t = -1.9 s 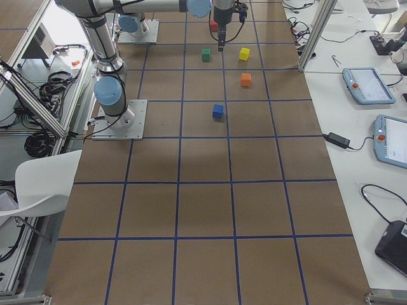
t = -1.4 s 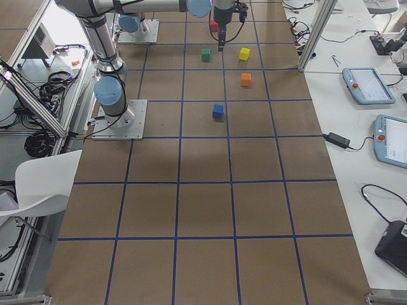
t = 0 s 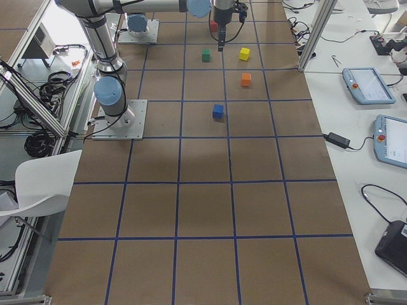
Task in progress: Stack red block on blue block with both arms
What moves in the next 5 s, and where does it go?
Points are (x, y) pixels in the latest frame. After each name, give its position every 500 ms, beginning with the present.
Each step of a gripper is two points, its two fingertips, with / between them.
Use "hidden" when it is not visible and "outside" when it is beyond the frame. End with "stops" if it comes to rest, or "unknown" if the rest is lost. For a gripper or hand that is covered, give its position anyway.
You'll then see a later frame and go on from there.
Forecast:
red block: (214, 26) (215, 25) (216, 24) (216, 24) (217, 34) (217, 44) (218, 54) (216, 62) (213, 70) (211, 76) (211, 76)
robot's left gripper: (214, 8)/(215, 16) (210, 15)/(211, 23) (210, 19)/(211, 27) (213, 19)/(213, 24) (223, 14)/(223, 19) (223, 28)/(223, 33) (216, 49)/(216, 55) (210, 65)/(211, 71) (209, 71)/(209, 77) (210, 61)/(211, 71) (218, 36)/(221, 45)

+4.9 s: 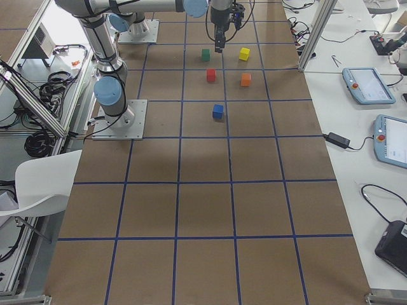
red block: (211, 76) (211, 76) (211, 76) (211, 76) (211, 76) (211, 76) (211, 76) (212, 75) (215, 74) (219, 73) (220, 86)
robot's left gripper: (217, 43)/(219, 52) (219, 8)/(221, 17) outside outside outside outside outside outside outside outside outside
robot's right gripper: (217, 39)/(217, 52) (216, 41)/(216, 54) (214, 49)/(213, 62) (215, 55)/(213, 67) (216, 60)/(214, 71) (215, 64)/(213, 74) (210, 70)/(209, 79) (208, 73)/(207, 82) (212, 71)/(211, 77) (217, 72)/(217, 79) (218, 89)/(217, 96)

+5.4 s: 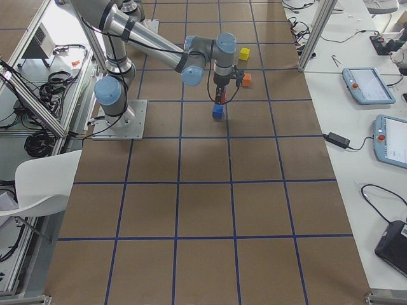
red block: (221, 97) (220, 100) (219, 102) stops
robot's right gripper: (219, 96)/(218, 104) (218, 99)/(217, 106) (217, 101)/(215, 109) (217, 102)/(215, 110) (217, 103)/(215, 110) (218, 103)/(217, 111) (220, 98)/(217, 111) (217, 77)/(215, 89) (216, 47)/(216, 59) (219, 44)/(219, 56) (219, 45)/(219, 57)

